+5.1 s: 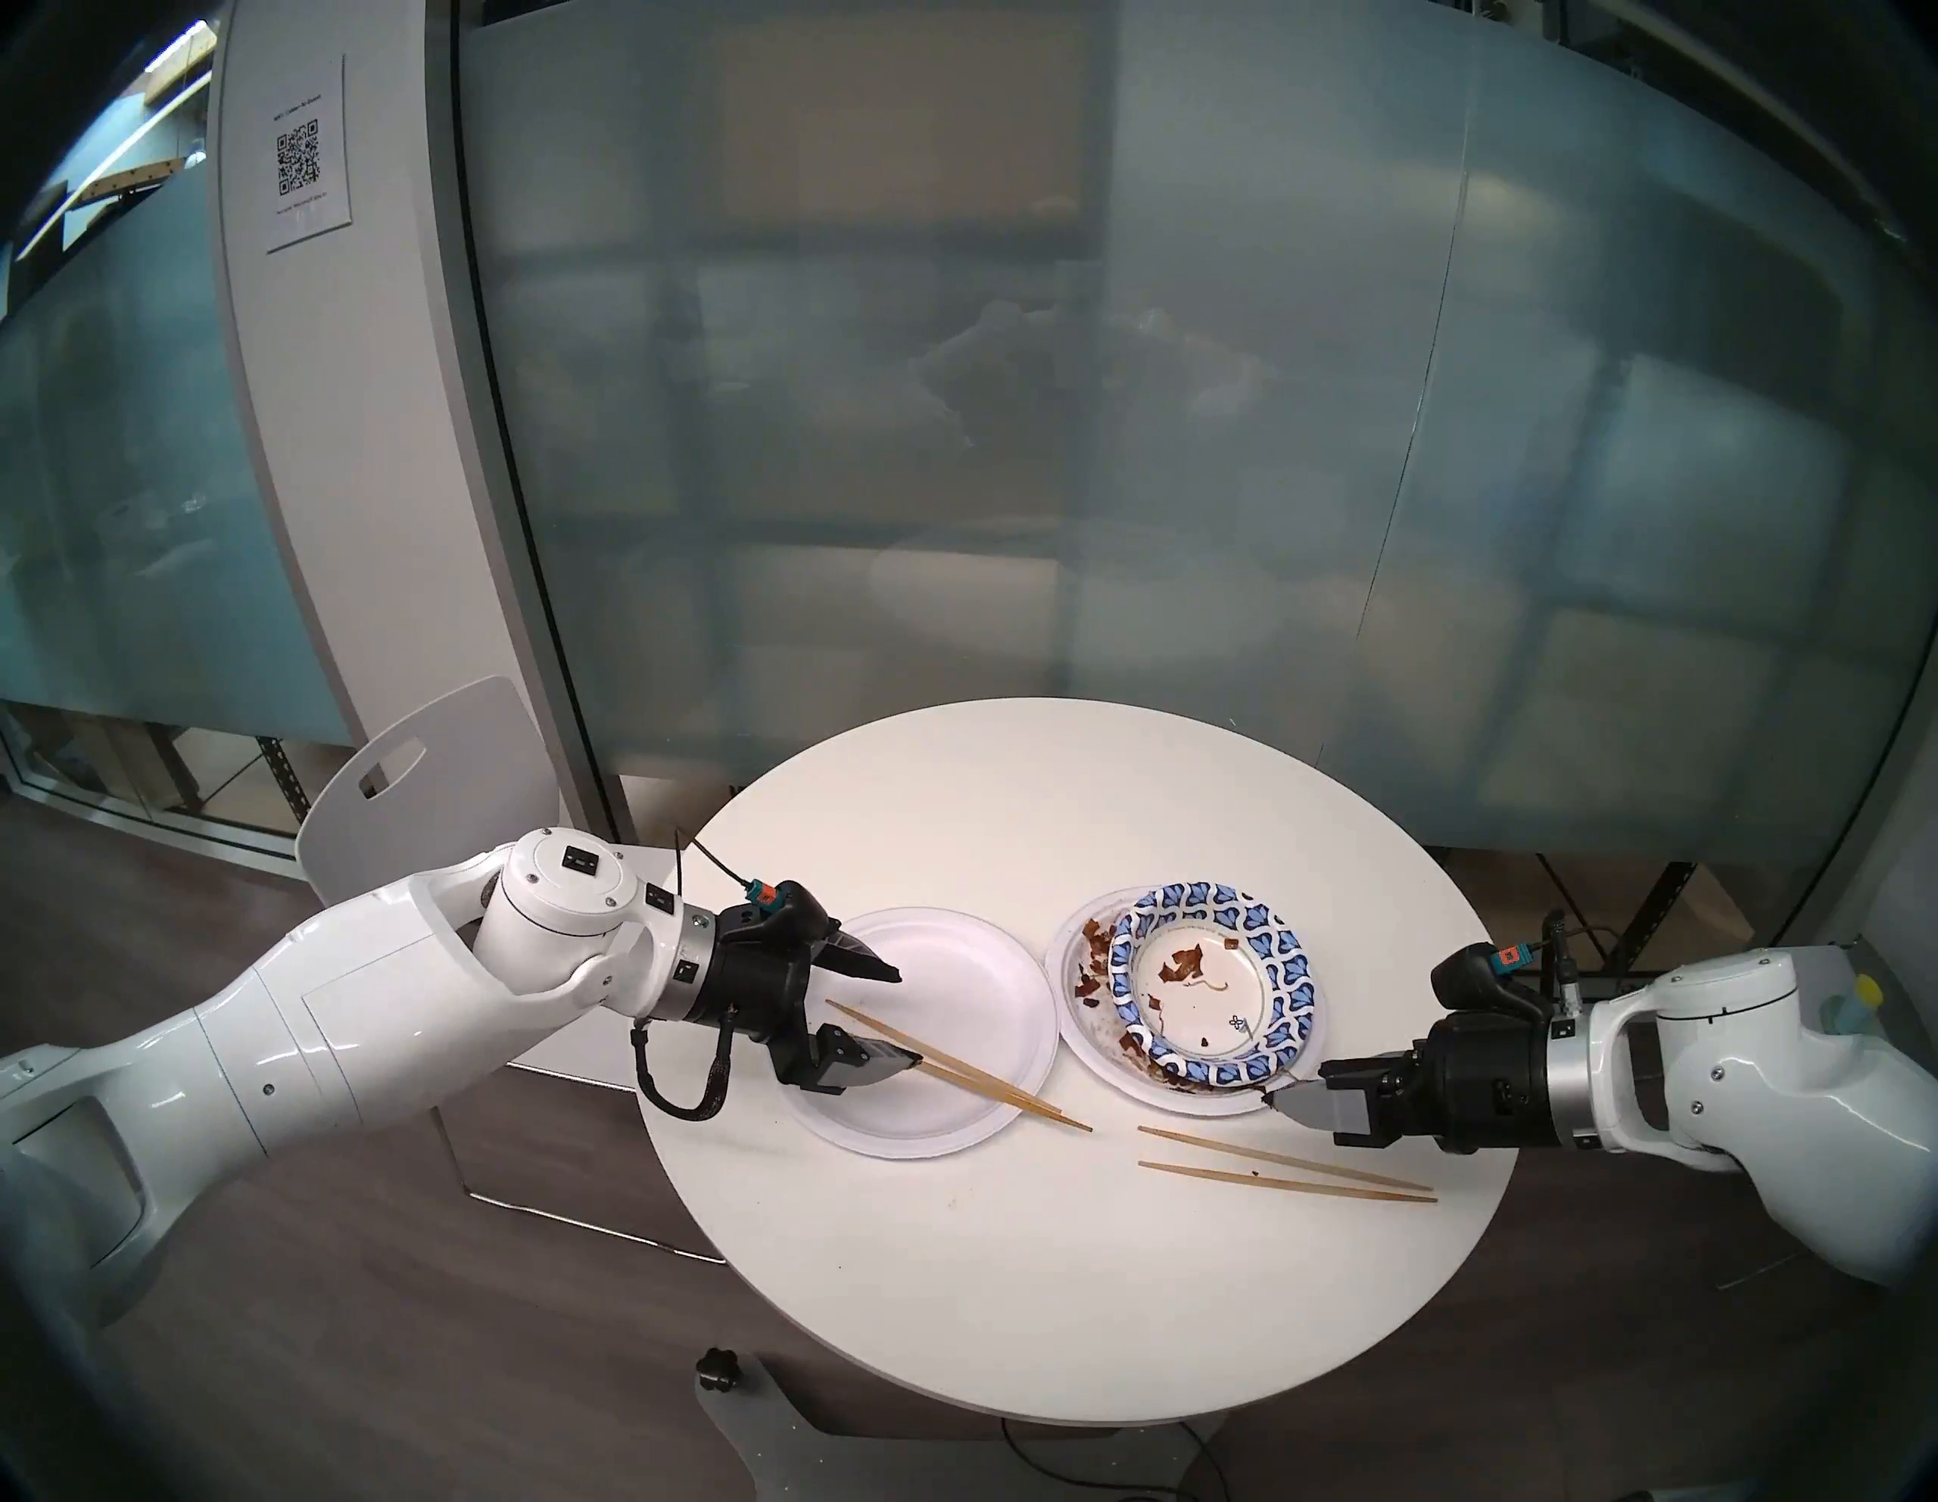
pair of wooden chopsticks: (960, 1072) (960, 1072) (960, 1072) (960, 1072) (960, 1072) (960, 1072) (960, 1067) (962, 1063) (987, 1098) (1028, 1157) (1068, 1215)
robot's left gripper: (895, 975)/(917, 1050) (917, 962)/(931, 1041) (932, 987)/(937, 1070) (937, 994)/(939, 1078) (950, 1008)/(950, 1090) (954, 1029)/(953, 1087) (955, 1034)/(955, 1091) (958, 1055)/(959, 1082) (959, 1052)/(959, 1059) (965, 1086)/(964, 1094) (1018, 1185)/(1017, 1194)

